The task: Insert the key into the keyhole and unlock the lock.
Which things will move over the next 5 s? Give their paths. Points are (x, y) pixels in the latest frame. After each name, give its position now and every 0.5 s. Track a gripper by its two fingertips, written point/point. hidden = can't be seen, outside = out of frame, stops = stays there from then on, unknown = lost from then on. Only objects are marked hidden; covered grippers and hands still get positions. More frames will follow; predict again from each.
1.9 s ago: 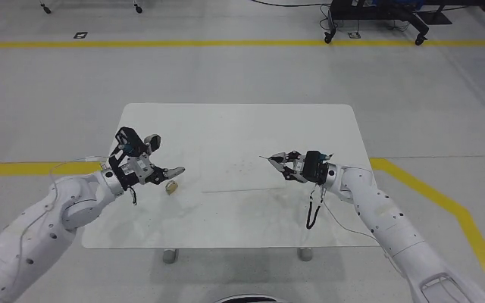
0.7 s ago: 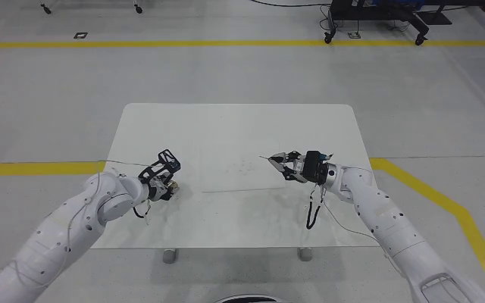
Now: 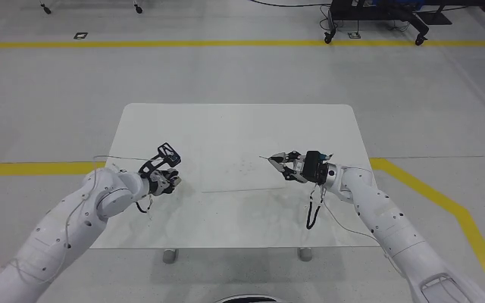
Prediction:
brass padlock: (172, 187) (174, 187) (175, 187) (185, 162) (194, 155) (200, 158) (204, 159) (218, 163) (215, 157) (208, 148) (202, 139)
small silver key: (267, 158) (267, 158) (267, 158) (267, 158) (267, 158) (264, 128) (259, 120) (244, 127) (242, 129) (243, 131) (245, 133)
robot's left gripper: (178, 179)/(179, 180) (173, 179)/(182, 190) (175, 187)/(176, 187) (186, 158)/(186, 159) (193, 152)/(193, 152) (200, 159)/(200, 158) (203, 157)/(202, 157) (218, 167)/(218, 167) (224, 152)/(224, 152) (224, 144)/(223, 144) (216, 133)/(216, 133)
robot's right gripper: (267, 160)/(267, 159) (267, 160)/(267, 159) (267, 160)/(267, 159) (267, 160)/(267, 159) (267, 160)/(267, 159) (264, 127)/(265, 126) (262, 120)/(263, 120) (243, 127)/(243, 127) (238, 137)/(238, 137) (231, 150)/(231, 150) (246, 134)/(247, 134)

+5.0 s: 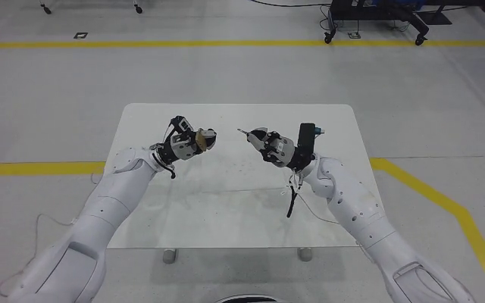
brass padlock: (202, 139) (212, 138) (243, 140) (249, 139) (251, 141) stops
small silver key: (245, 133) (248, 138) (269, 160) (273, 160) (273, 152) (266, 153) (259, 155) (256, 153) (258, 152) stops
robot's left gripper: (216, 133)/(216, 133) (222, 132)/(222, 131) (252, 135)/(252, 134) (253, 133)/(253, 133) (256, 139)/(256, 138) (254, 136)/(254, 136) (255, 139)/(255, 138) stops
robot's right gripper: (246, 134)/(247, 134) (248, 138)/(248, 138) (273, 165)/(273, 164) (274, 165)/(274, 165) (282, 148)/(282, 148) (264, 153)/(264, 153) (257, 156)/(257, 156) (258, 153)/(258, 153) stops

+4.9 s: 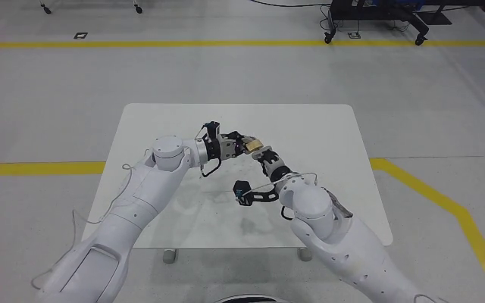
brass padlock: (252, 144) (251, 142) (251, 142) (250, 142) (248, 139) (248, 142) (248, 138) (247, 134) (250, 136) (249, 138) (247, 141)
robot's left gripper: (256, 141)/(256, 140) (255, 140)/(255, 139) (254, 139)/(254, 138) (255, 140)/(255, 140) (251, 134)/(251, 133) (252, 137)/(252, 137) (251, 129)/(251, 129) stops
robot's right gripper: (258, 151)/(258, 151) (259, 154)/(258, 146) (261, 151)/(261, 151) (257, 150)/(257, 150) (261, 158)/(263, 150) (271, 176)/(284, 137) (246, 170)/(255, 140) (251, 158)/(255, 142) (253, 153)/(255, 144) (254, 148)/(254, 147) (260, 145)/(261, 145)

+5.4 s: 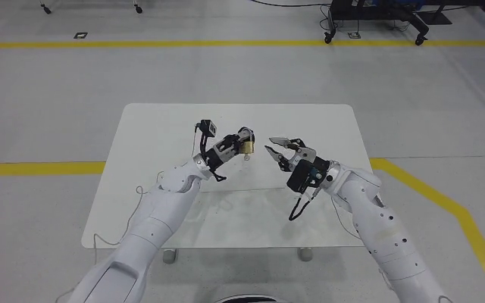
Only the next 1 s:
brass padlock: (246, 143) (251, 168) (251, 172)
small silver key: (247, 155) (255, 175) (255, 180)
robot's left gripper: (253, 131)/(253, 131) (251, 162)/(252, 162) (229, 163)/(251, 148)
robot's right gripper: (263, 147)/(269, 138) (277, 161)/(309, 115) (276, 161)/(309, 115)

